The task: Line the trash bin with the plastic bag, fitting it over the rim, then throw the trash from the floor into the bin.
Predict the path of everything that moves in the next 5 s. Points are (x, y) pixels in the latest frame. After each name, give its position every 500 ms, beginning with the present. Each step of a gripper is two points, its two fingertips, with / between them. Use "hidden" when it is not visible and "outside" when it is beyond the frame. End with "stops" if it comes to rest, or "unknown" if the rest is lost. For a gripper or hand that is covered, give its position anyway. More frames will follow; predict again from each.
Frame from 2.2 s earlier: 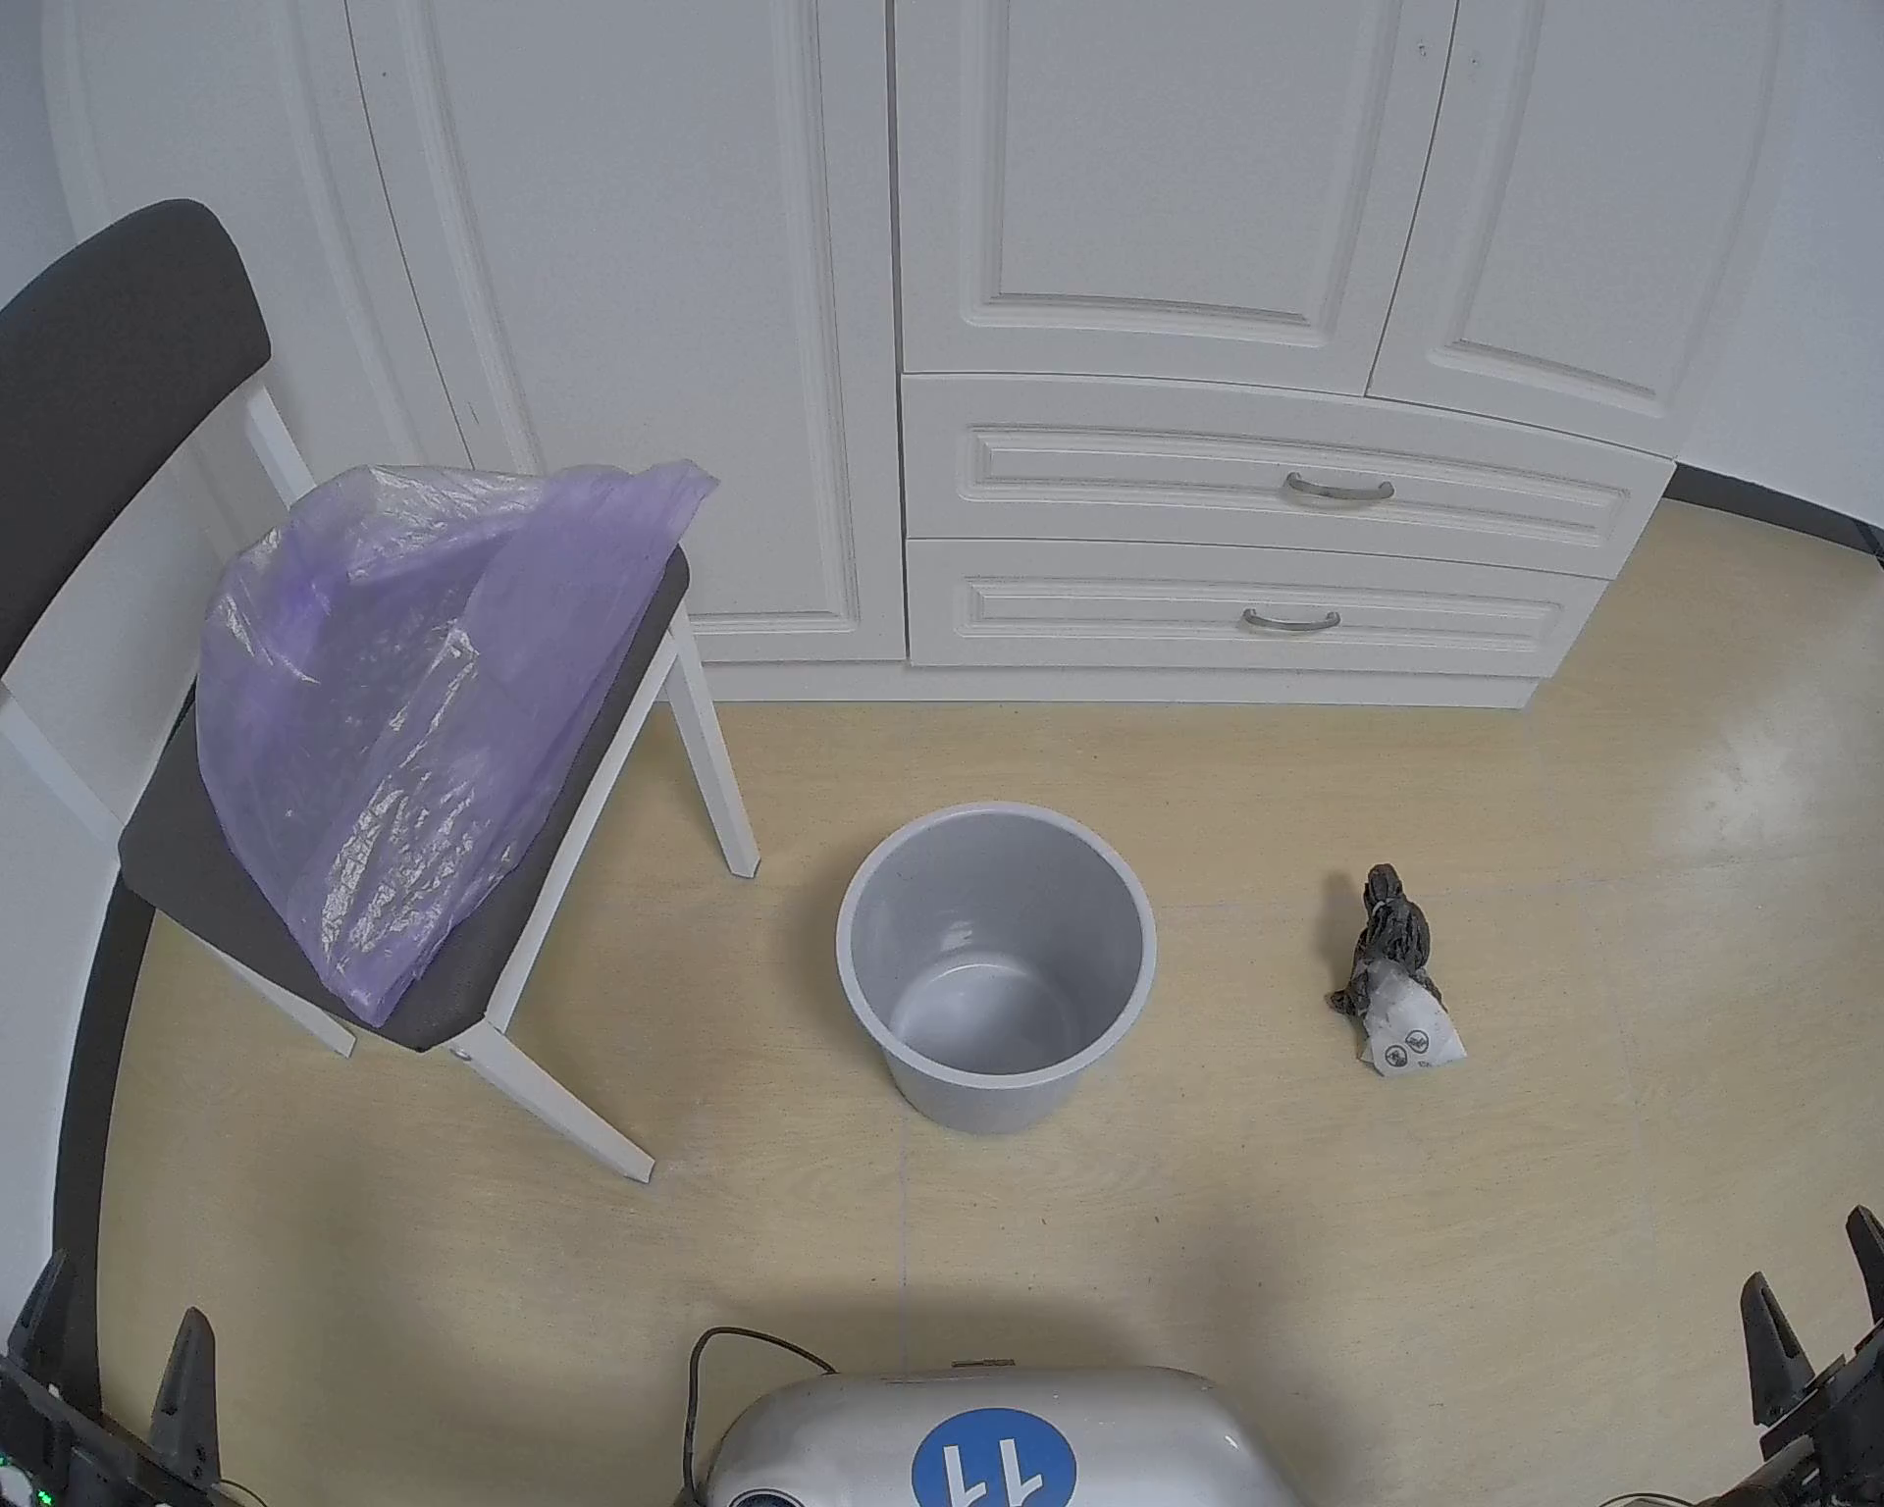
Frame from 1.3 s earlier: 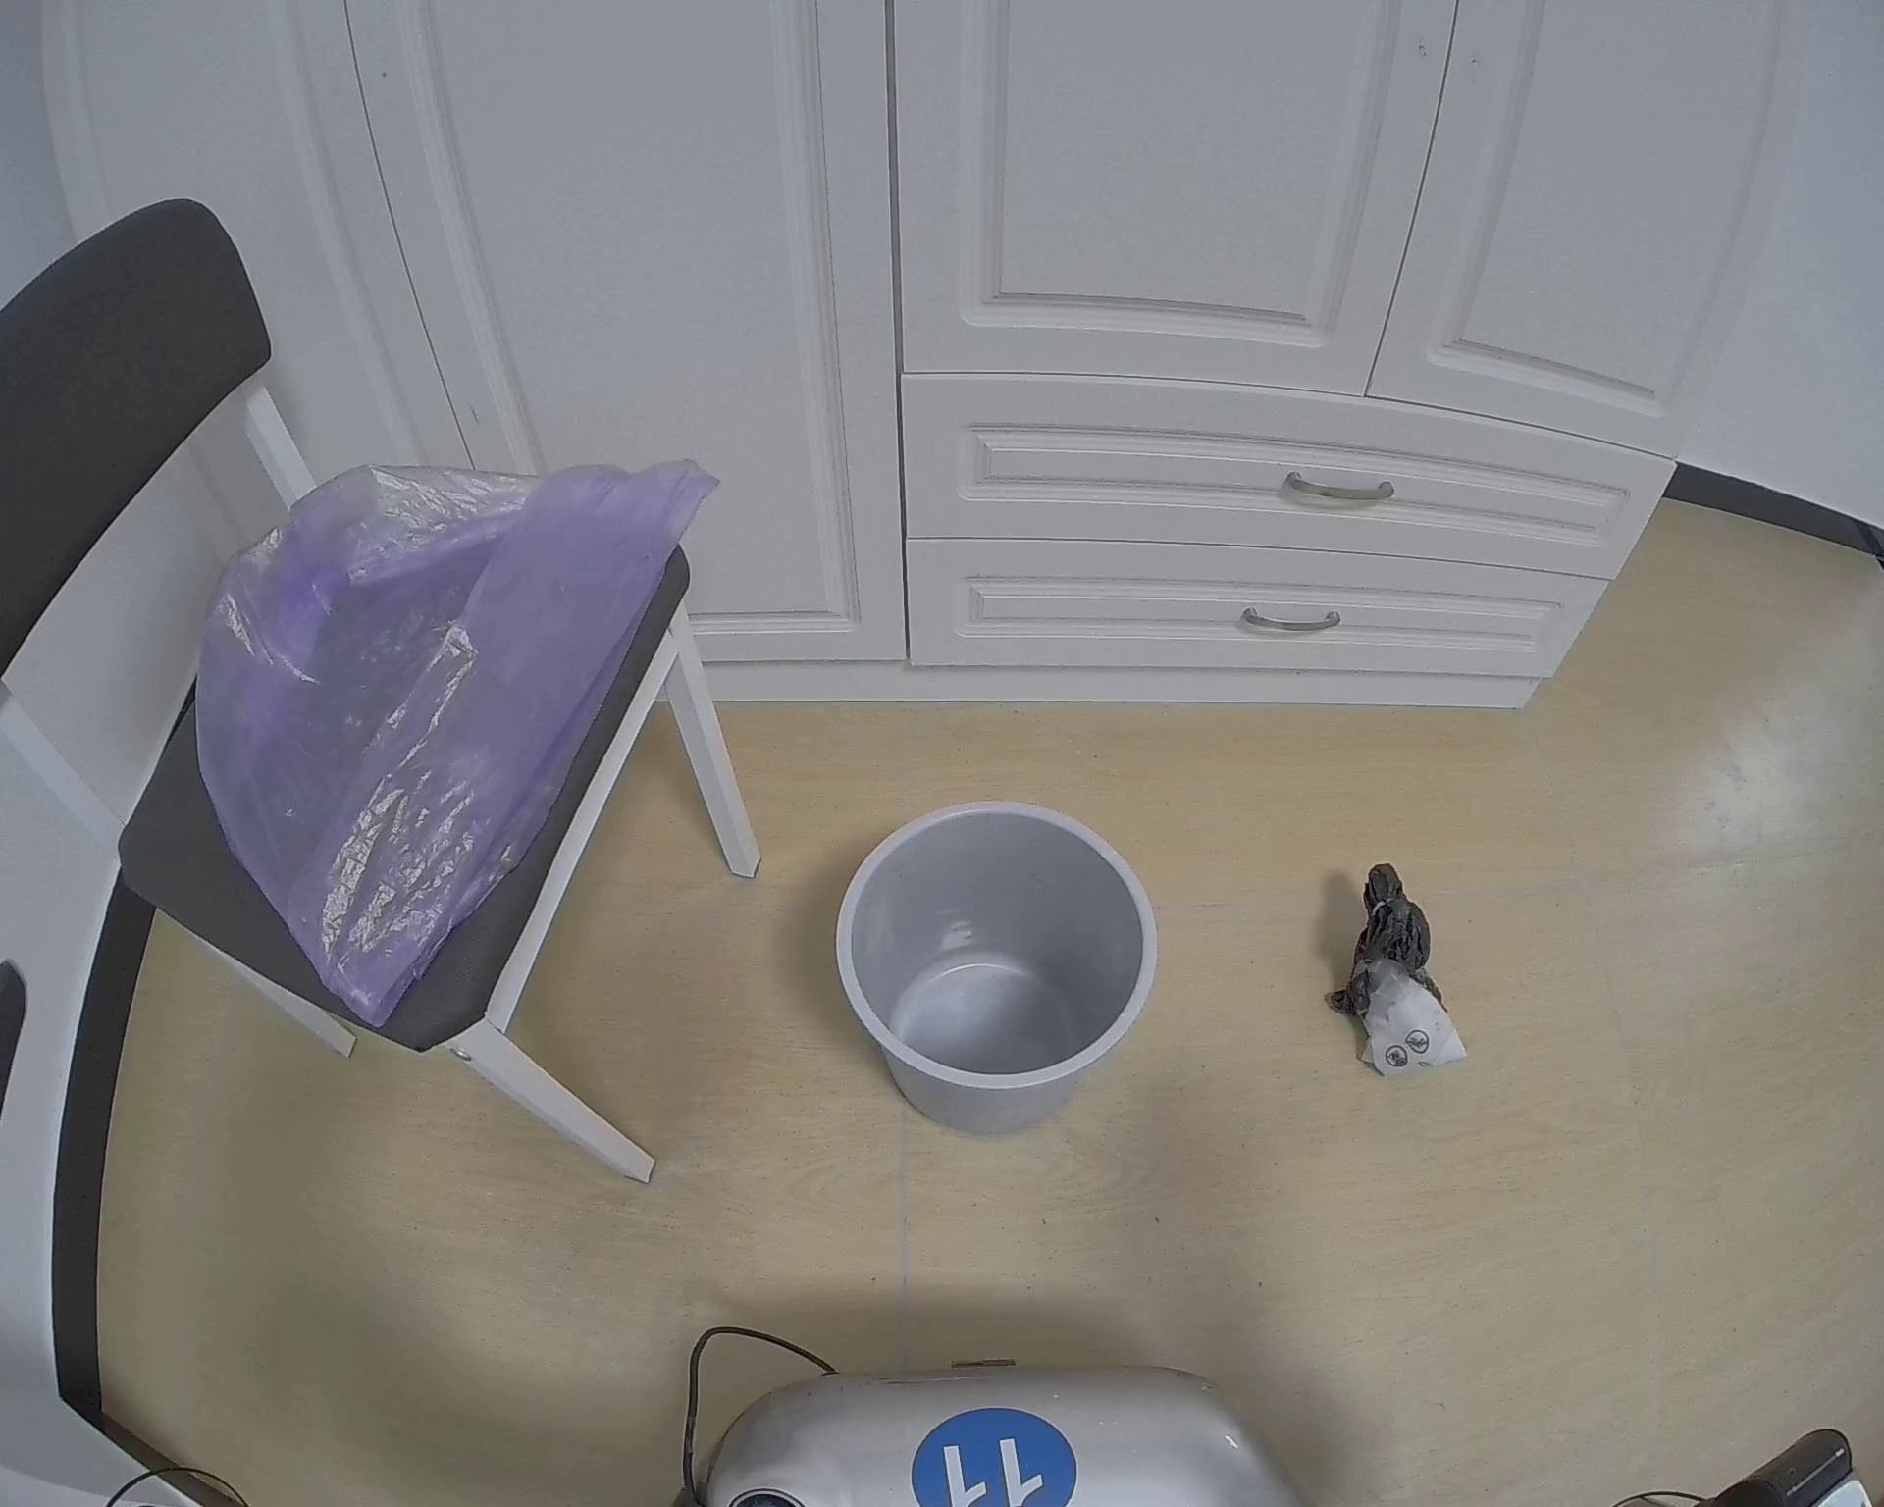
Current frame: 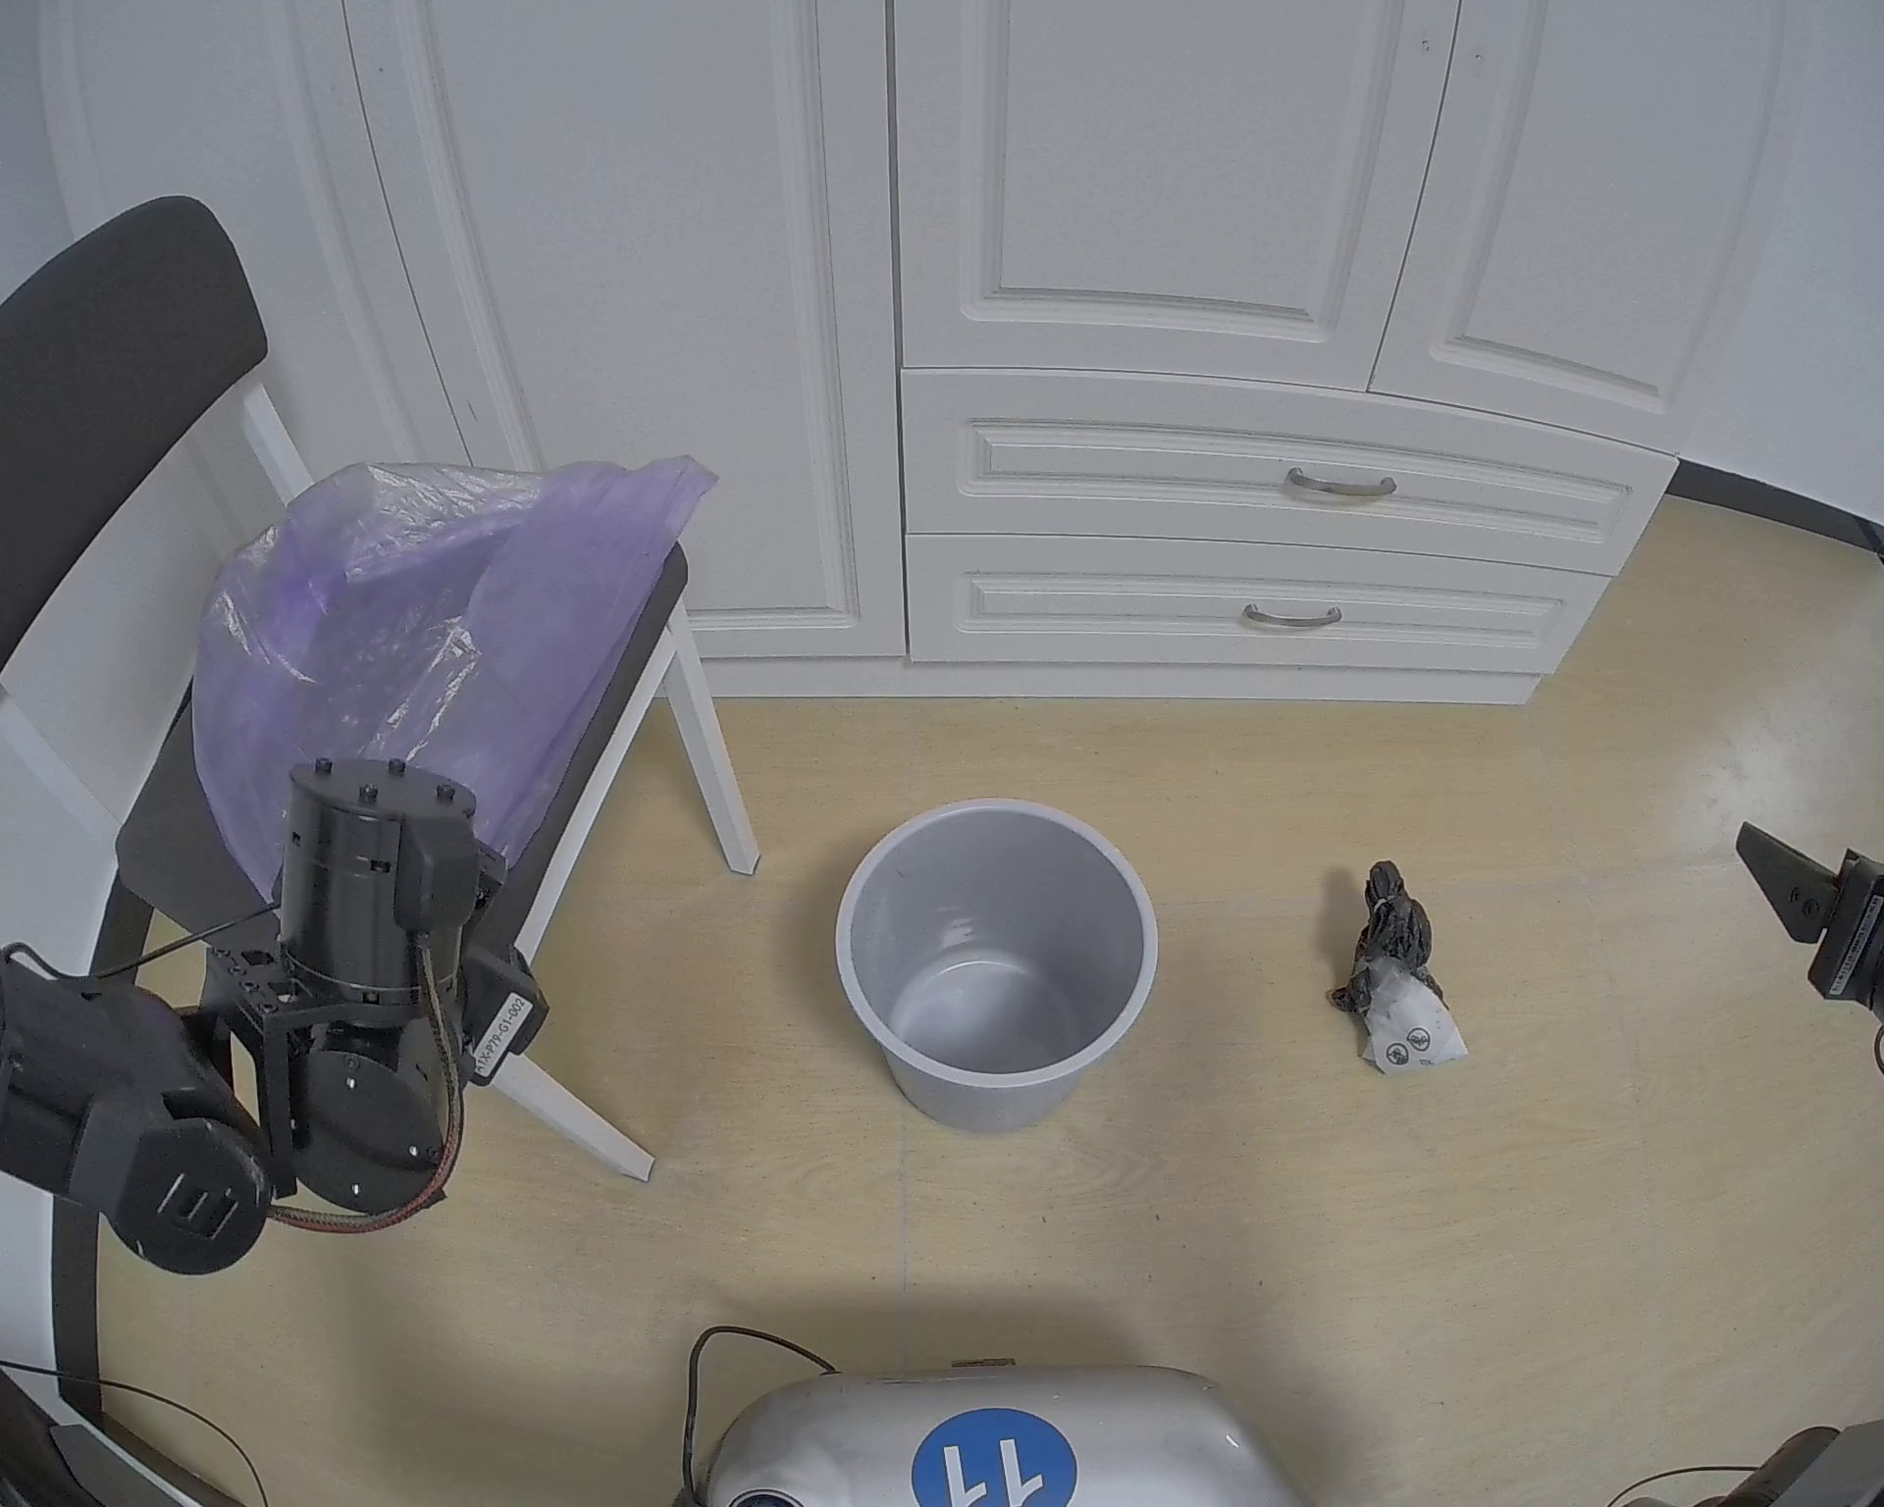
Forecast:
purple plastic bag: (418, 689) (417, 674) (415, 659) (406, 648) (421, 674) (416, 675) (410, 676) (406, 677) (406, 677) (394, 698) (383, 718)
robot's left gripper: (346, 851)/(504, 957) (300, 823)/(447, 916) (246, 795)/(393, 887) (131, 778)/(275, 862) (174, 752)/(322, 828) (192, 830)/(340, 920) (163, 844)/(309, 920) (171, 848)/(317, 917) (175, 855)/(320, 915) (220, 838)/(256, 850) (201, 911)/(209, 913)
robot's right gripper: (1746, 836)/(1846, 862) (1740, 845)/(1842, 864) (1768, 827)/(1866, 847) (1776, 836)/(1876, 842) (1772, 844)/(1874, 845) (1775, 842)/(1876, 844) (1775, 840)/(1876, 842) (1786, 833)/(1880, 828) (1804, 837)/outside (1795, 859)/(1881, 829) (1797, 868)/(1875, 834)

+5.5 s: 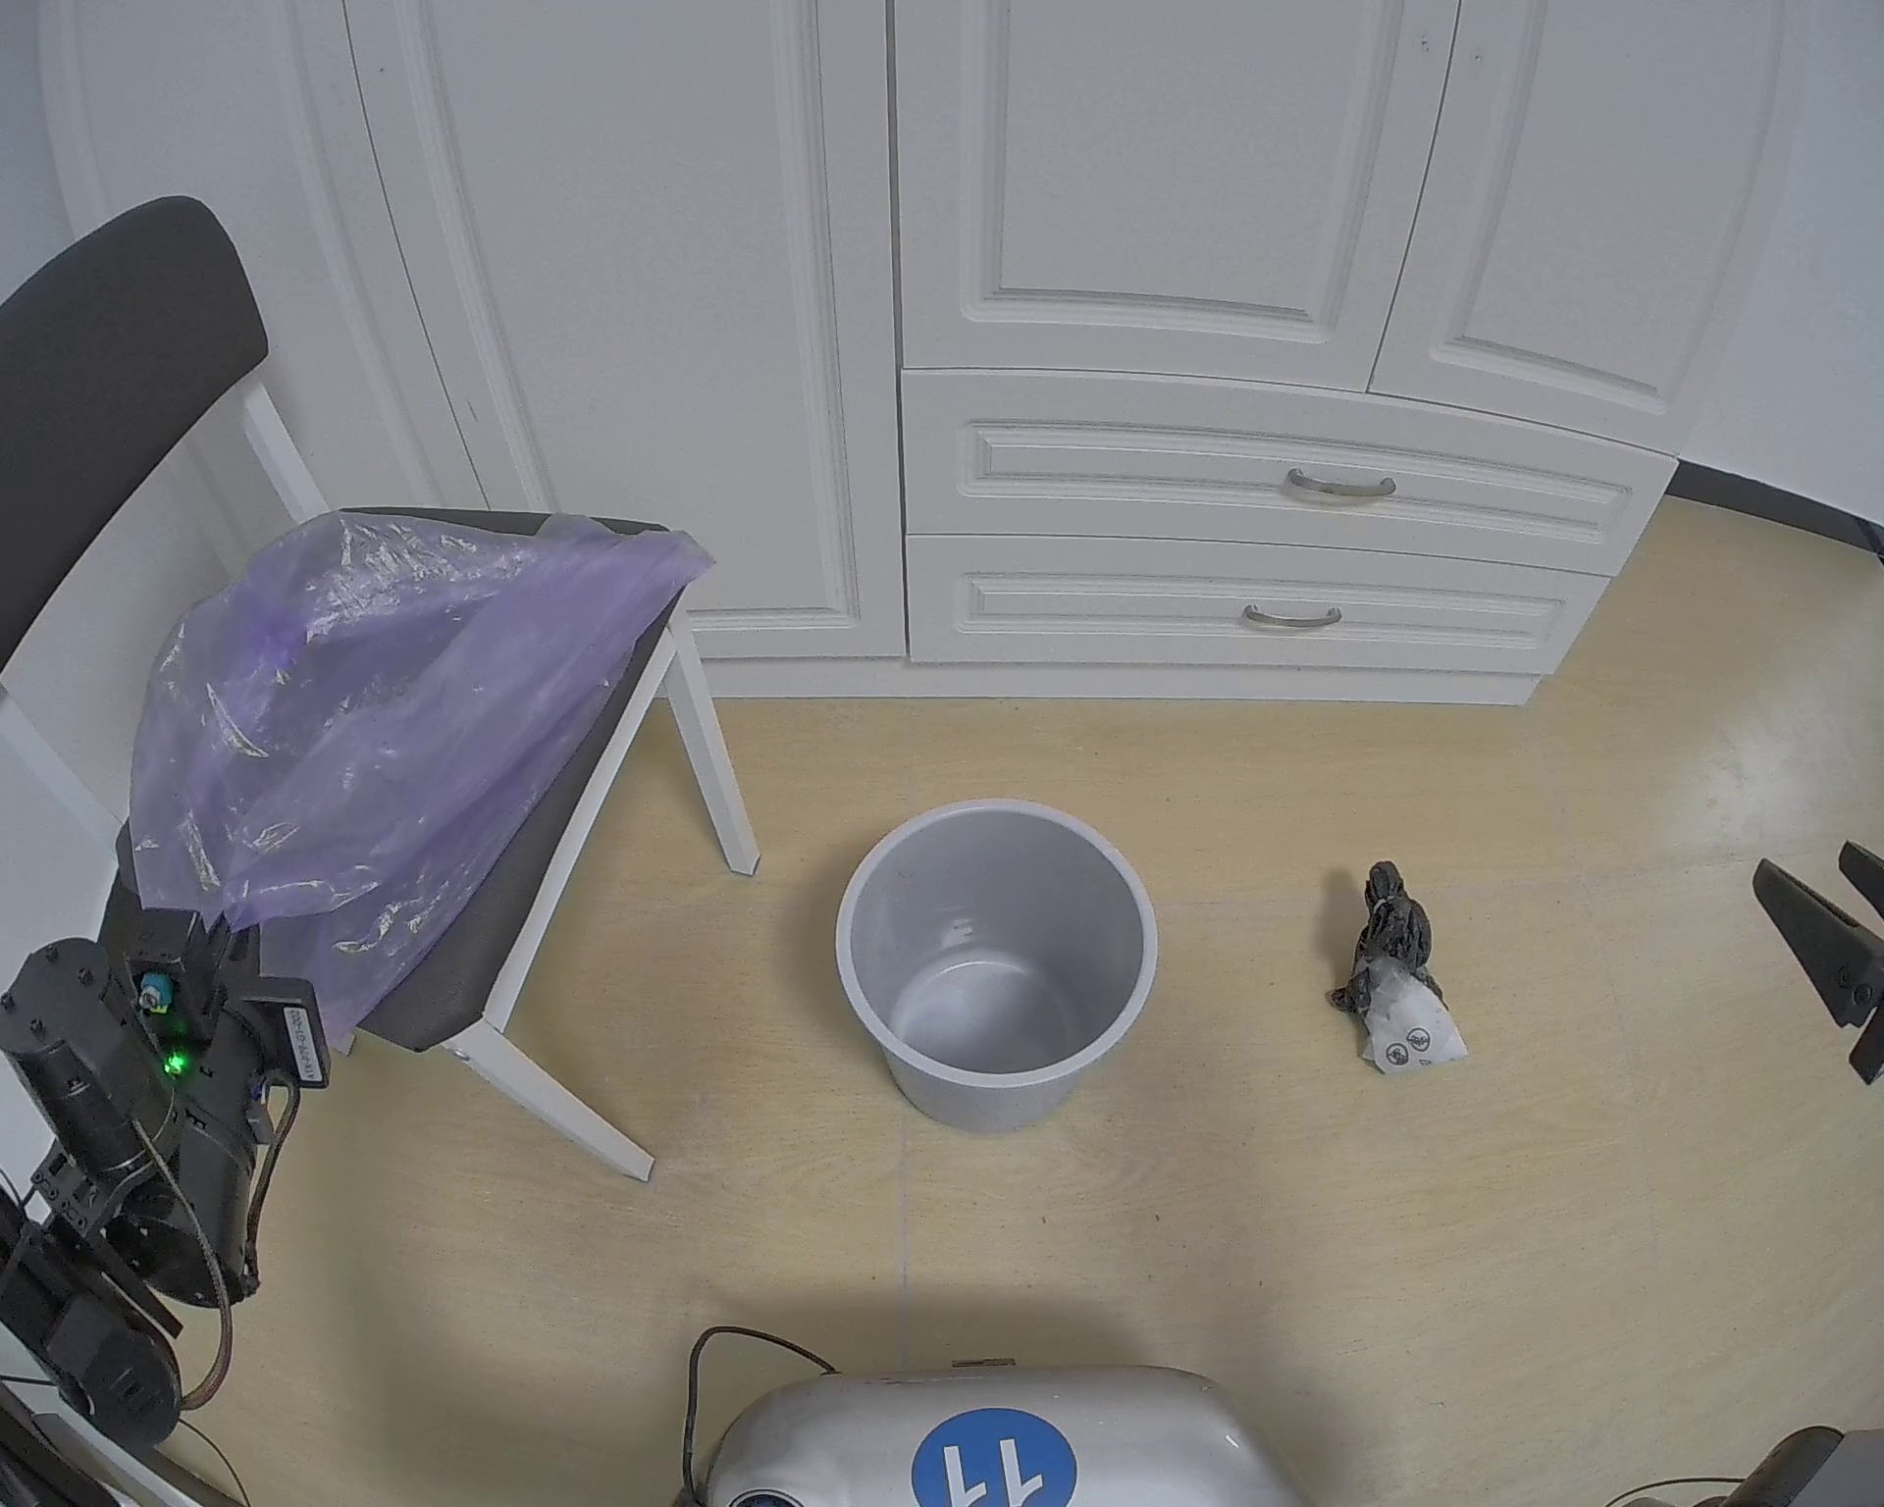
purple plastic bag: (371, 739) (444, 711) (516, 684) (589, 656) (708, 736) (699, 778) (659, 768) (644, 775) (649, 786) (662, 793) (677, 798)
robot's left gripper: (243, 918)/(251, 918) (303, 861)/(312, 861) (384, 685)/(394, 685) (434, 556)/(446, 555) (435, 529)/(447, 529) (356, 455)/(367, 454) (333, 443)/(343, 442) (331, 443)/(342, 442) (330, 432)/(340, 430) (341, 436)/(351, 434) (360, 443)/(370, 442)
robot's right gripper: (1762, 875)/(1842, 857) (1686, 910)/(1780, 881) (1502, 840)/(1629, 820) (1203, 941)/(1371, 892) (1008, 880)/(1181, 864) (1020, 909)/(1190, 892) (1041, 886)/(1186, 912) (1012, 852)/(1154, 896) (971, 887)/(1113, 920) (969, 926)/(1108, 953) (979, 885)/(1114, 906)

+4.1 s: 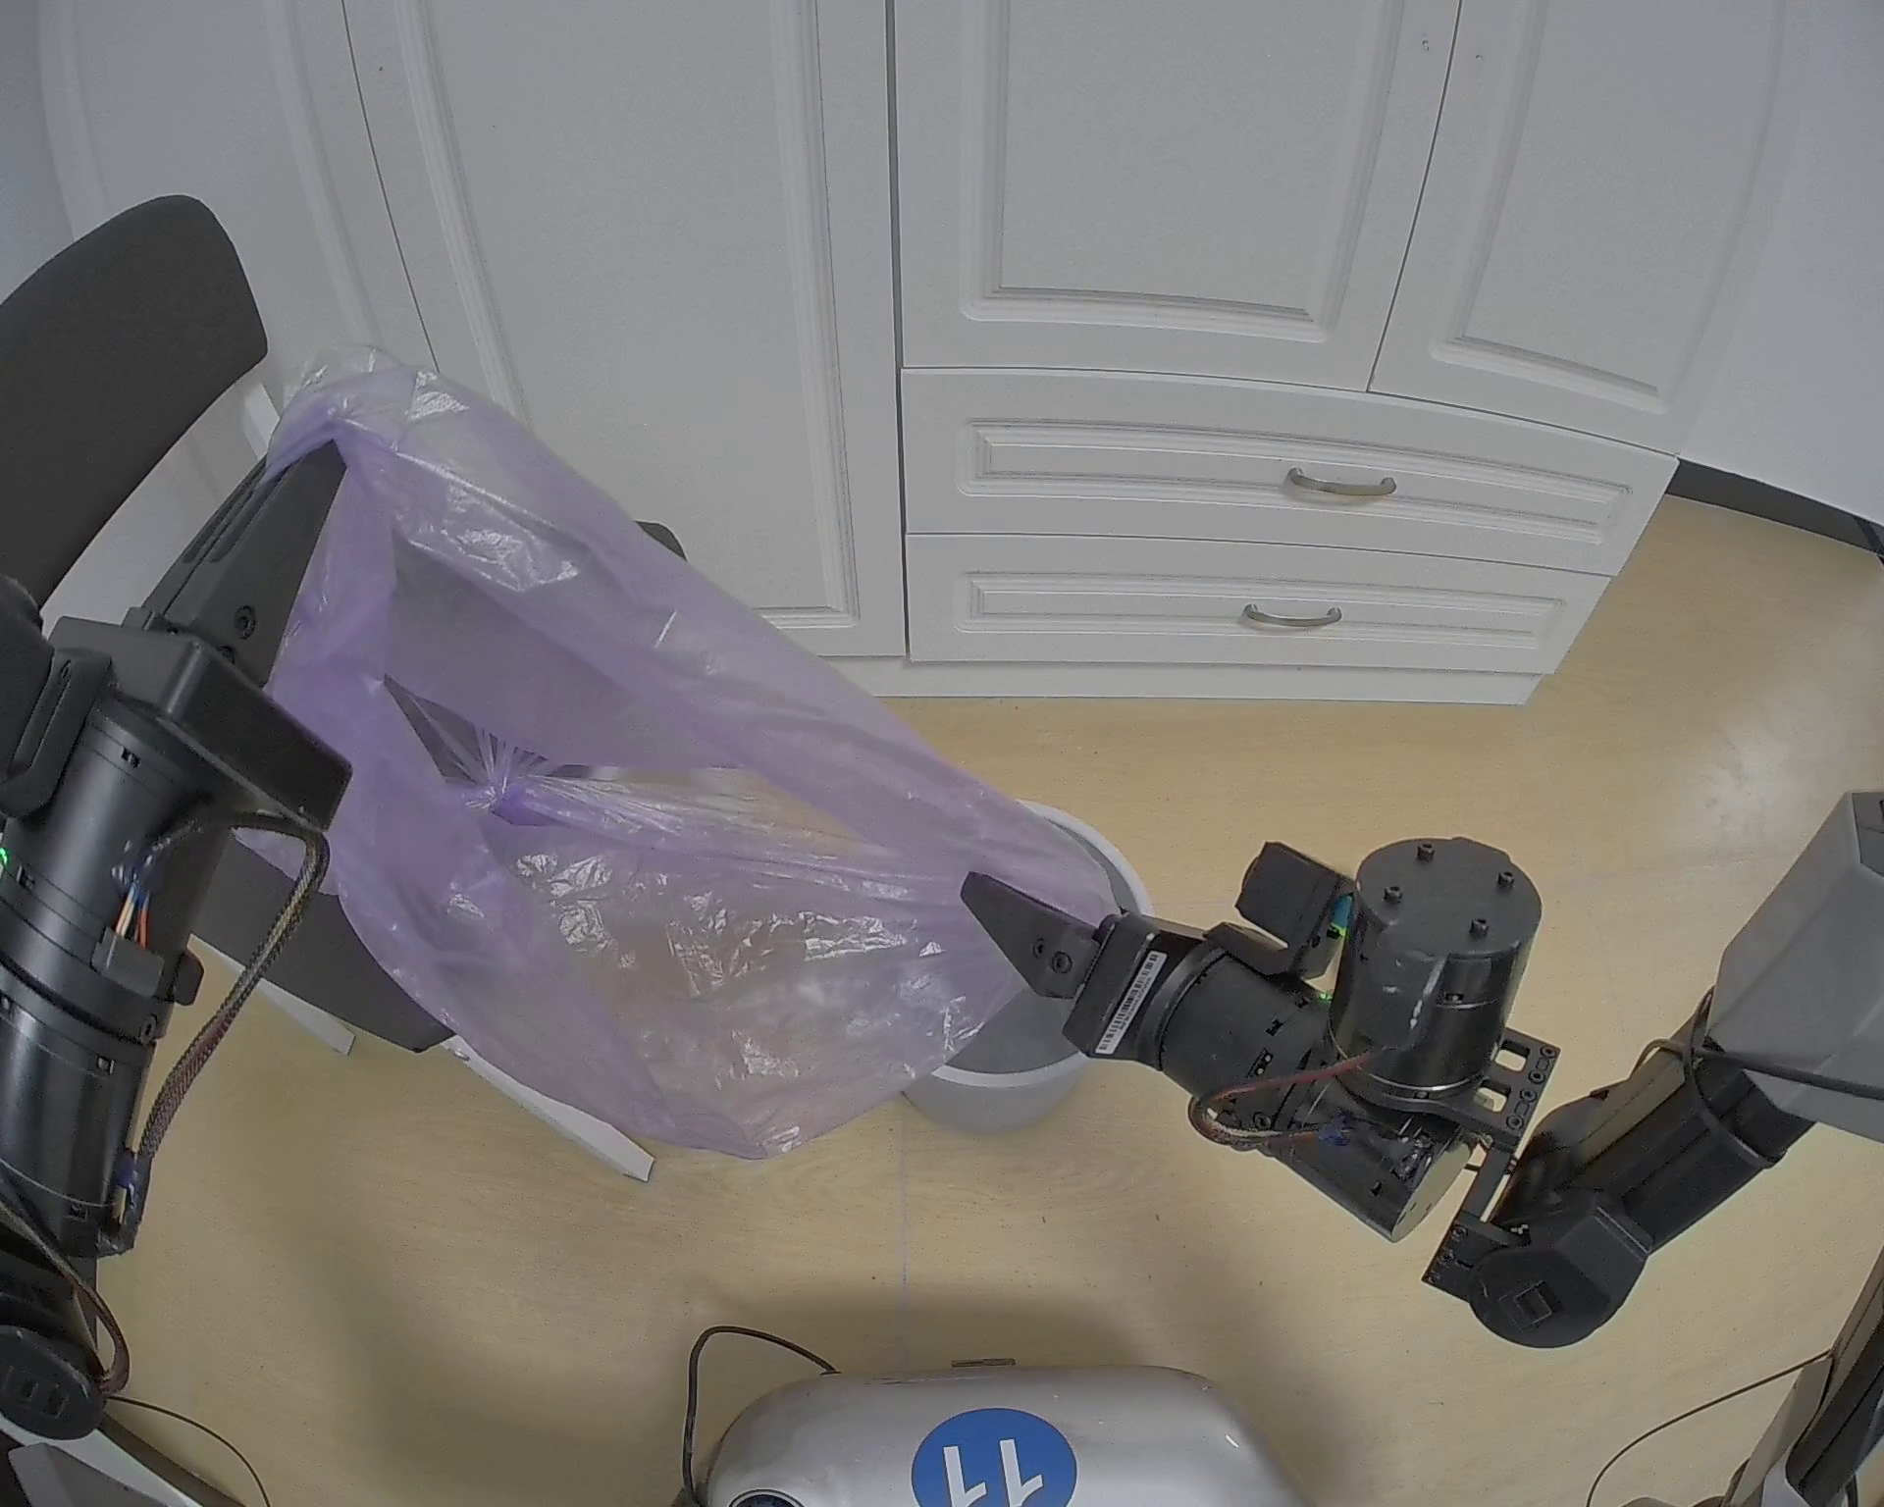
purple plastic bag: (651, 789) (665, 794) (677, 797) (703, 797) (844, 825) (1003, 912) (1044, 966) (1076, 1007) (1069, 997) (1062, 986) (1054, 969)
robot's left gripper: (331, 432)/(341, 431) (344, 438)/(354, 436) (355, 440)/(365, 438) (362, 452)/(373, 451) (452, 561)/(463, 562) (682, 715)/(692, 718) (715, 834)/(723, 835) (707, 884)/(715, 885) (691, 896)/(699, 896) (747, 883)/(753, 887) (712, 819)/(718, 822)
robot's right gripper: (976, 887)/(1116, 920) (969, 916)/(1107, 943) (977, 894)/(1112, 913) (1073, 892)/(1080, 892) (1258, 853)/(1265, 854) (1441, 761)/(1447, 764) (1455, 868)/(1462, 868) (1442, 1015)/(1449, 1012) (1440, 1039)/(1446, 1034) (1451, 983)/(1456, 976) (1473, 987)/(1478, 980)

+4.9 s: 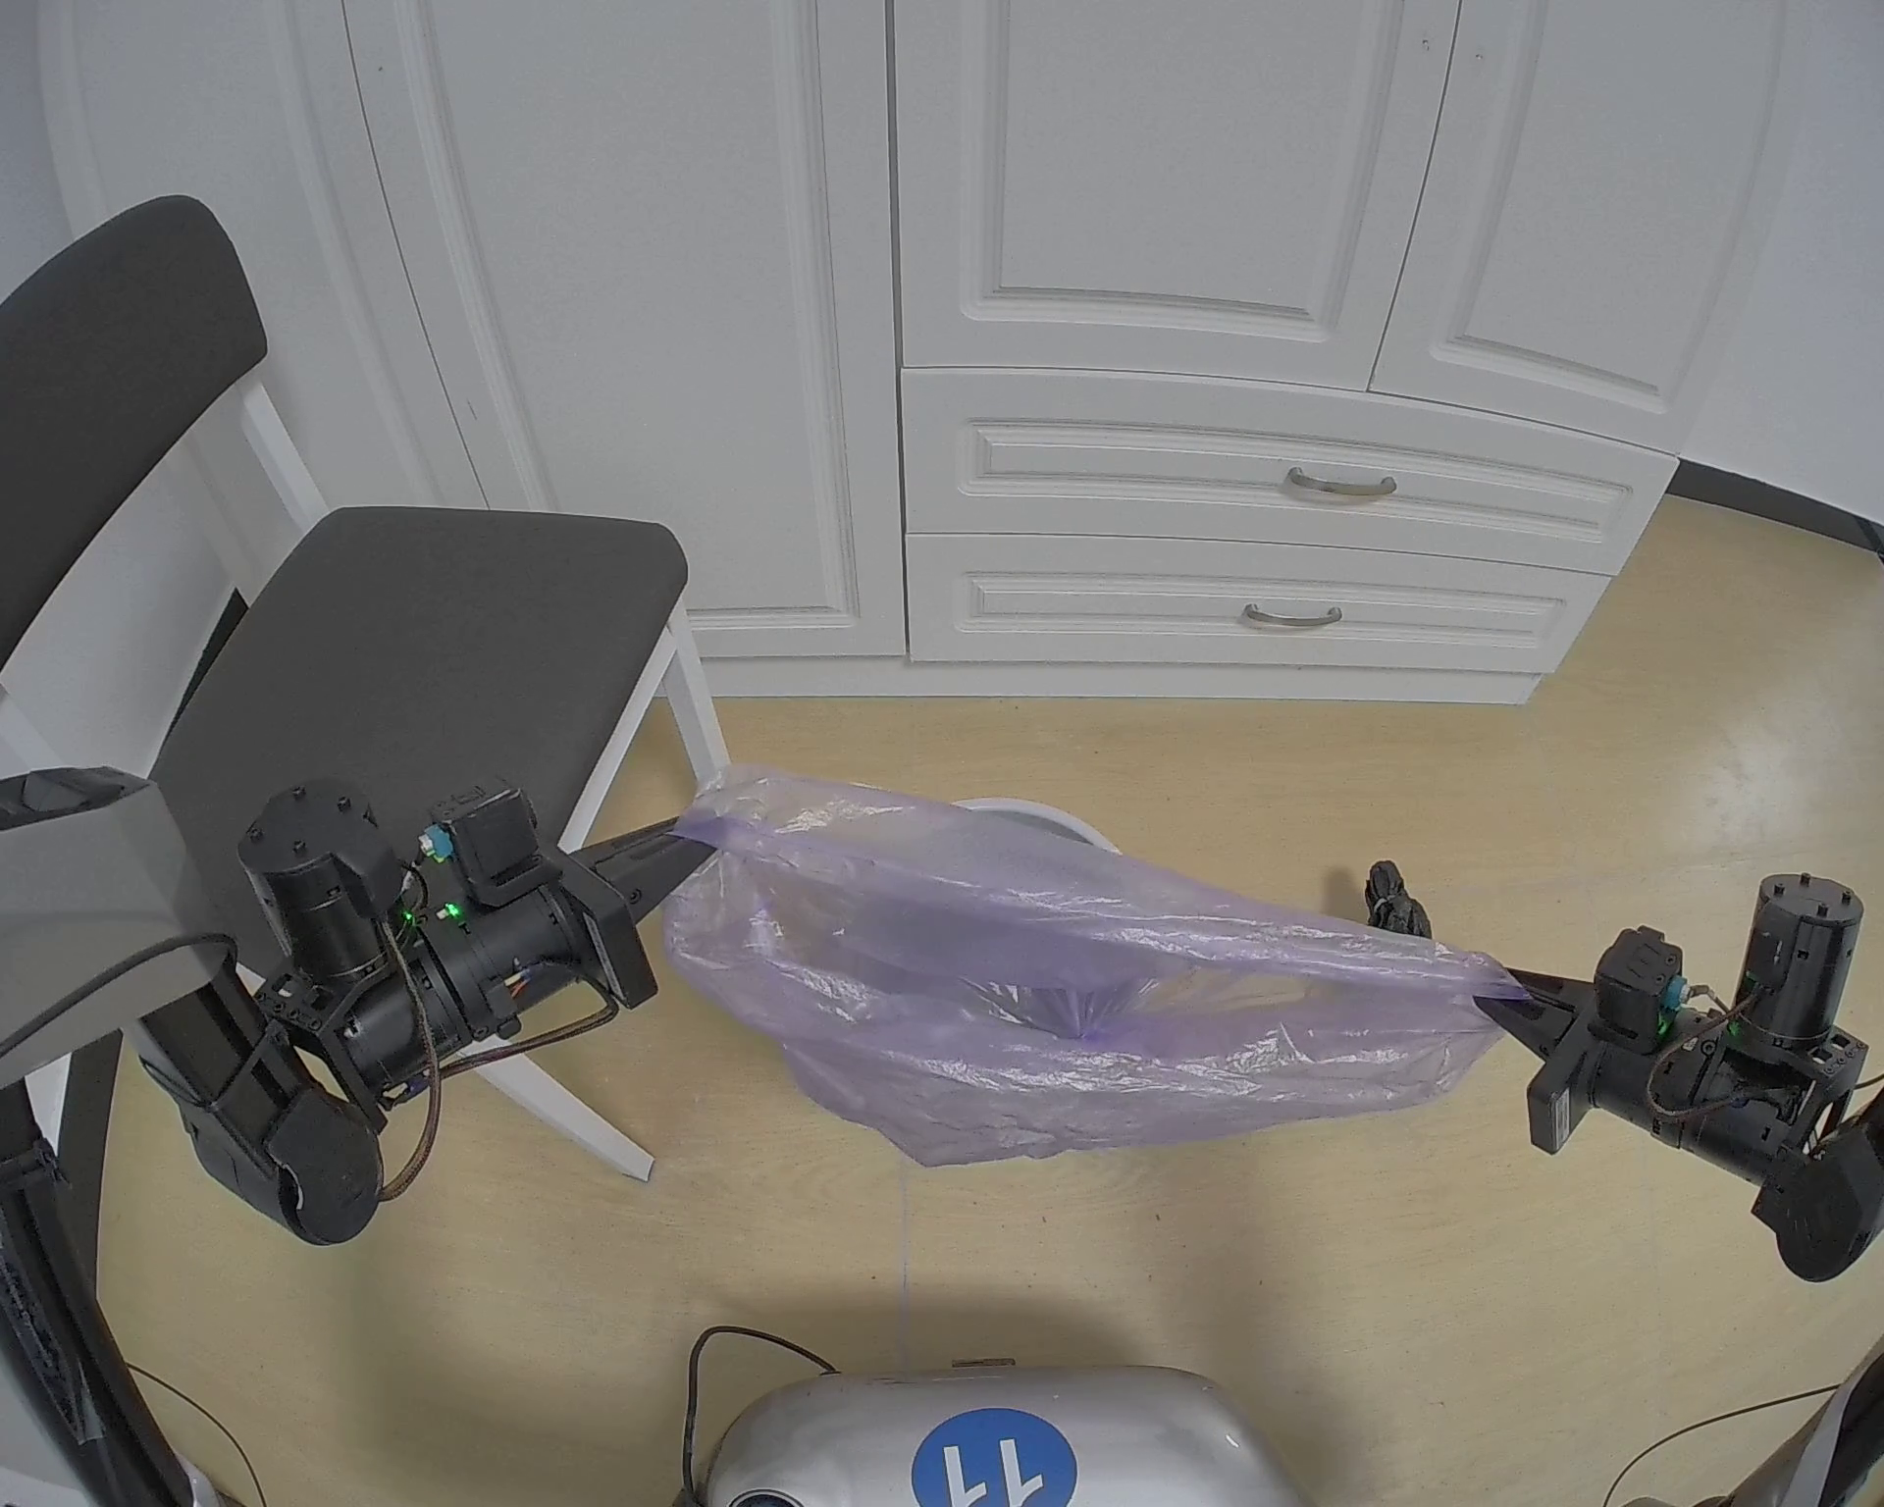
purple plastic bag: (1057, 977) (1045, 938) (1037, 918) (1039, 974) (1036, 987) (1023, 984) (1009, 1003) (977, 1015) (975, 1020) stops
robot's left gripper: (712, 825)/(719, 828) (714, 787)/(720, 789) (722, 787)/(728, 789) (762, 893)/(769, 895) (733, 919)/(740, 922) (781, 917)/(788, 920) (851, 943)/(858, 947) (884, 982)/(891, 987) (844, 992)/(962, 1079) (841, 1017)/(959, 1090) (812, 993)/(940, 1044)
robot's right gripper: (1478, 988)/(1483, 982) (1467, 909)/(1472, 903) (1386, 930)/(1391, 925) (1331, 969)/(1337, 966) (1367, 1014)/(1373, 1011) (1264, 943)/(1271, 938) (1141, 991)/(1148, 987) (1046, 925)/(1053, 926) (1009, 908)/(1016, 910) stops

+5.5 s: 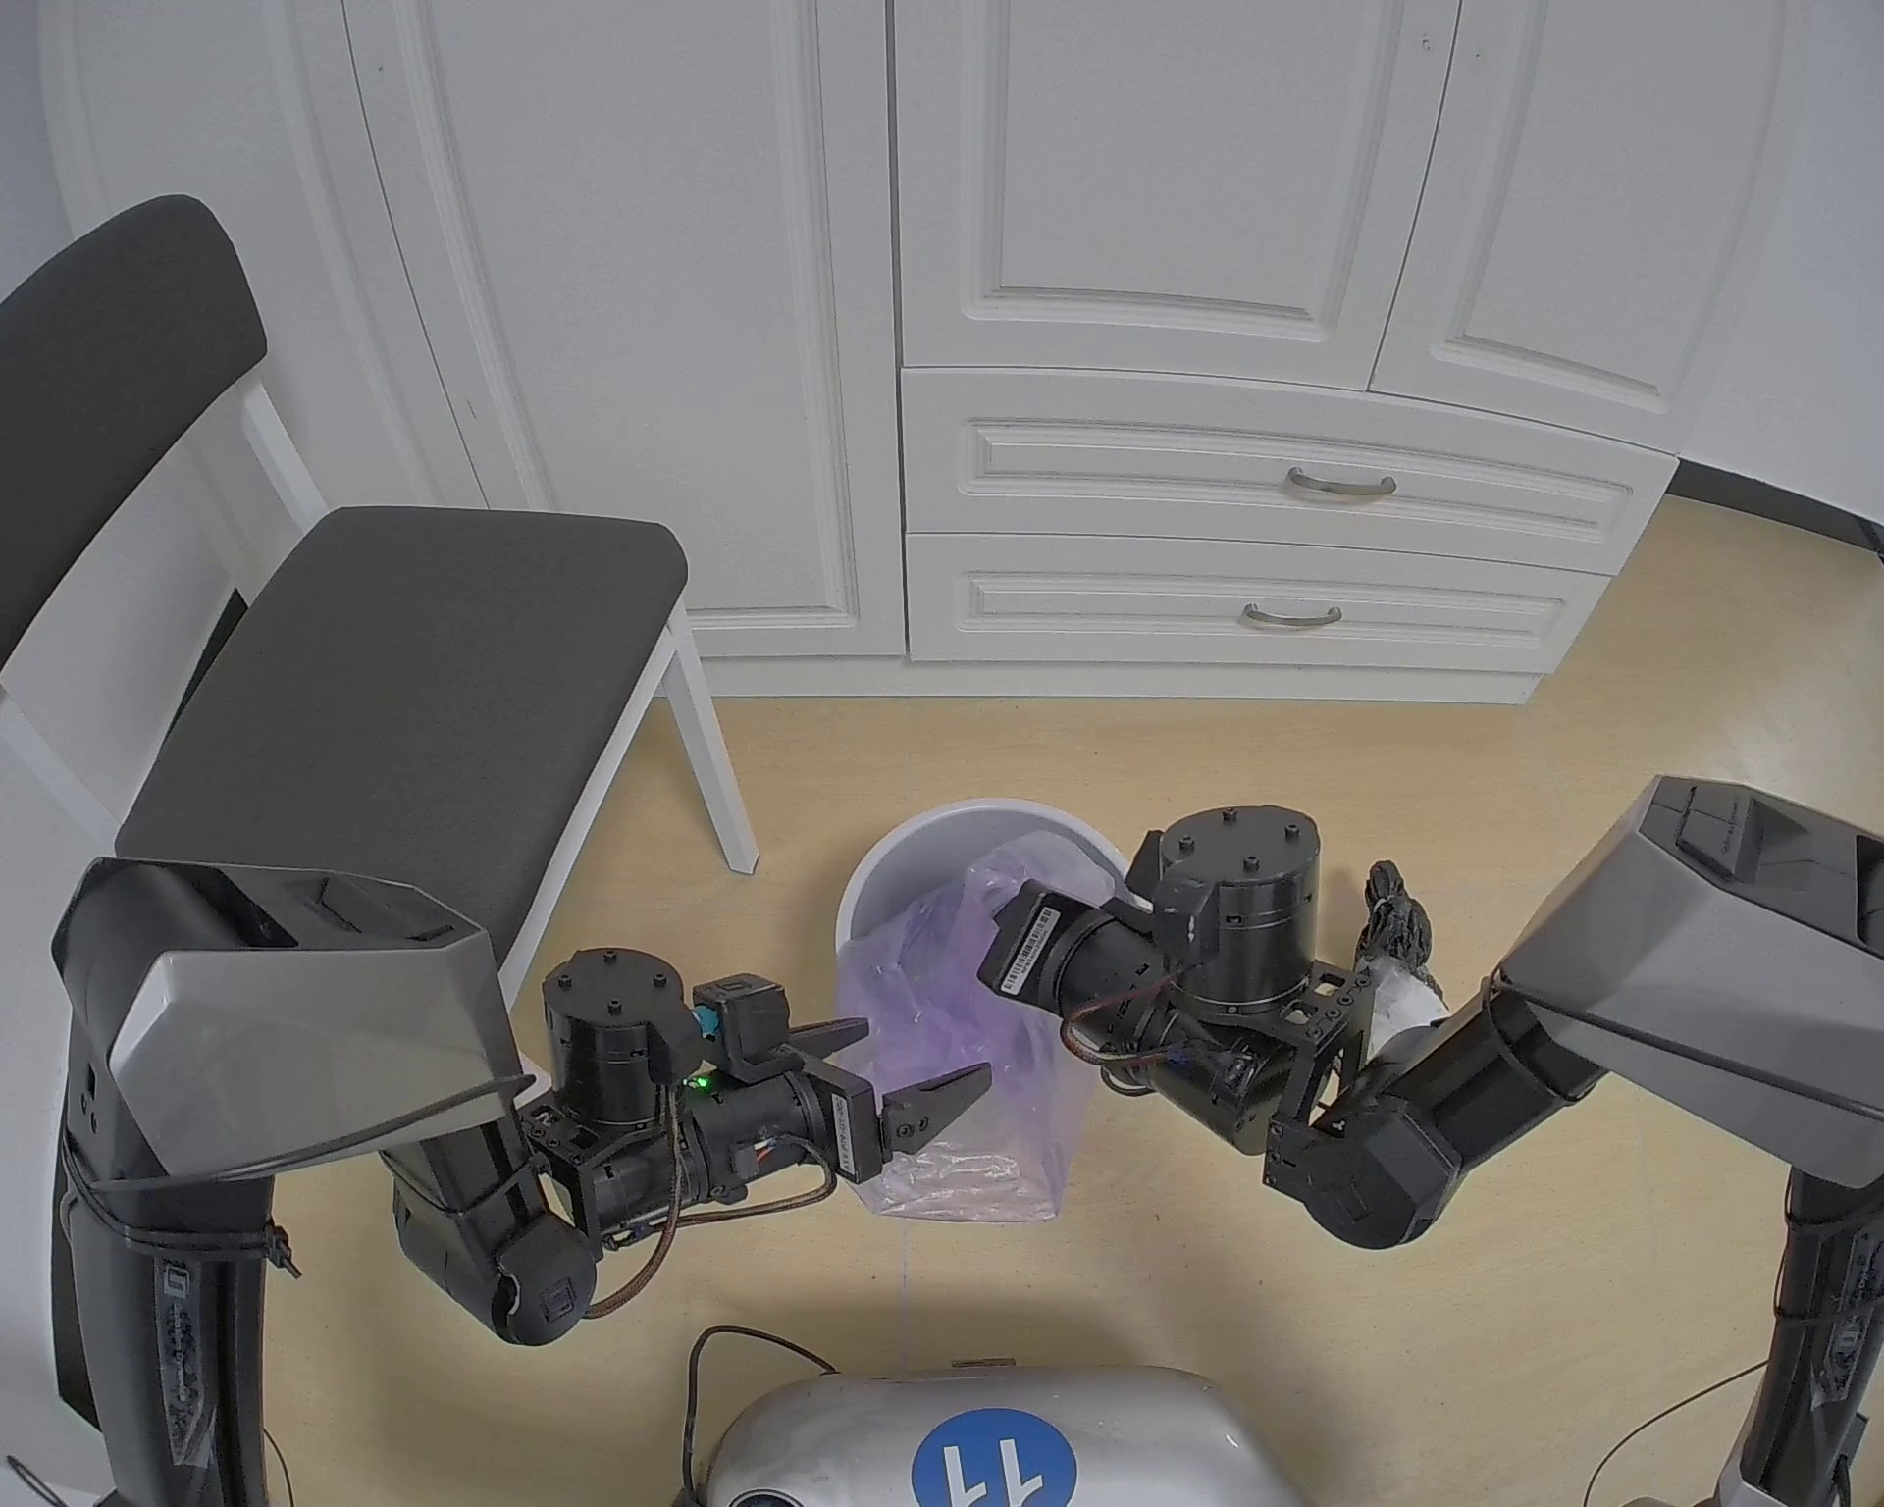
purple plastic bag: (971, 1030) (970, 1030) (966, 1030) (960, 1026) (955, 1016) (959, 1009) (955, 981) (933, 922) (913, 884) (951, 898) (992, 904)
robot's left gripper: (865, 1032)/(983, 1076) (887, 1043)/(1005, 1089) (916, 1061)/(1036, 1121) (860, 996)/(993, 1063) (891, 968)/(1016, 1030) (948, 1003)/(955, 1007) (962, 973)/(969, 976) (972, 876)/(980, 875) (878, 867)/(885, 866) (950, 919)/(957, 917) (982, 888)/(988, 886)
robot's right gripper: (992, 896)/(998, 898) (961, 911)/(967, 913) (923, 925)/(929, 928) (920, 905)/(926, 908) (917, 904)/(924, 907) (911, 900)/(953, 919) (944, 856)/(1090, 870) (1132, 695)/(1265, 742) (1179, 685)/(1297, 745) (1154, 726)/(1273, 780) (1126, 754)/(1247, 805)

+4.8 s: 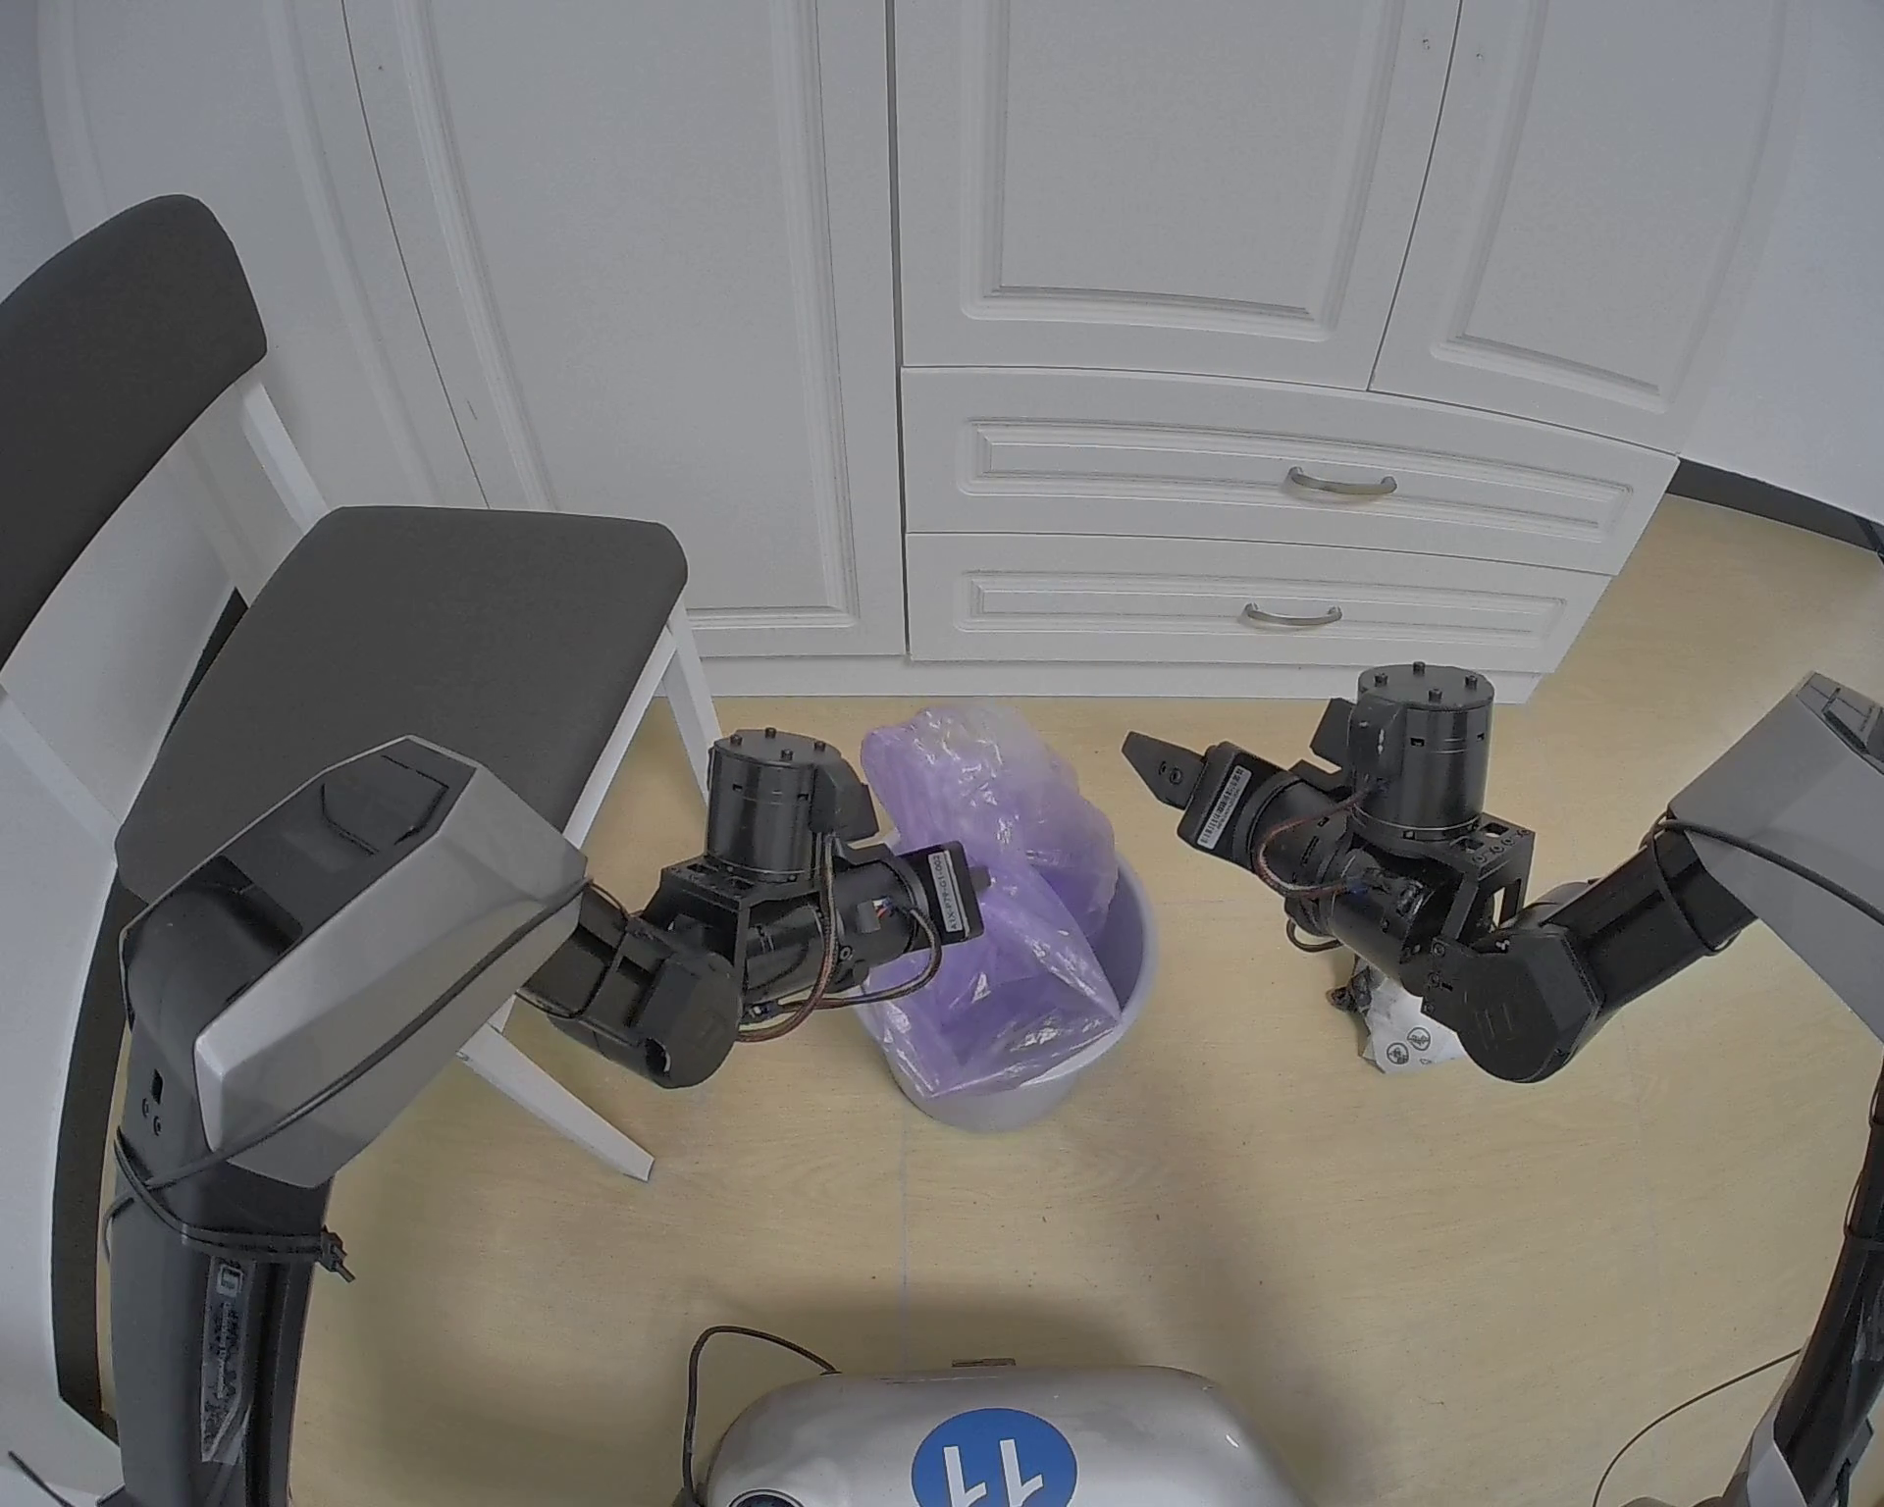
purple plastic bag: (989, 898) (998, 915) (986, 939) (991, 946) (997, 952) (1001, 948) (998, 951) (986, 954) stops
robot's left gripper: (978, 881)/(985, 879) (983, 898)/(989, 896) (921, 902)/(1036, 896) (986, 902)/(1105, 910) (1007, 932)/(1123, 941) (1046, 898)/(1162, 928) (998, 878)/(1113, 904) (898, 749)/(1012, 758) (770, 680)/(900, 644) (767, 652)/(897, 612) (769, 671)/(897, 634)
robot's right gripper: (1135, 745)/(1256, 797) (1105, 785)/(1226, 833) (1072, 825)/(1197, 867) (1032, 913)/(1174, 927) (1035, 978)/(1180, 967) (1075, 889)/(1218, 891) (1181, 787)/(1320, 803) (1086, 901)/(1231, 899) (969, 954)/(1115, 954) (935, 957)/(1064, 966) (1055, 923)/(1062, 924)

